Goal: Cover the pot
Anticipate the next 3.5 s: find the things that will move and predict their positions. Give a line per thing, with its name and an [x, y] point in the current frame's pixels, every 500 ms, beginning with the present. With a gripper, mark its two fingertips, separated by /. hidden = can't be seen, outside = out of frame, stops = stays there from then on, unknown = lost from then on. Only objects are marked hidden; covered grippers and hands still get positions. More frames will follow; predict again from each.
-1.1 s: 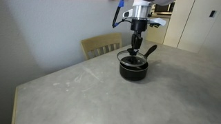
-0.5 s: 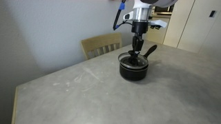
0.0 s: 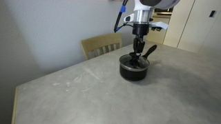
gripper: [135, 57]/[137, 59] [136, 57]/[137, 59] [136, 57]/[138, 59] [136, 55]/[139, 59] [135, 51]/[138, 55] [134, 44]/[138, 49] [135, 42]/[139, 46] [135, 42]/[139, 46]

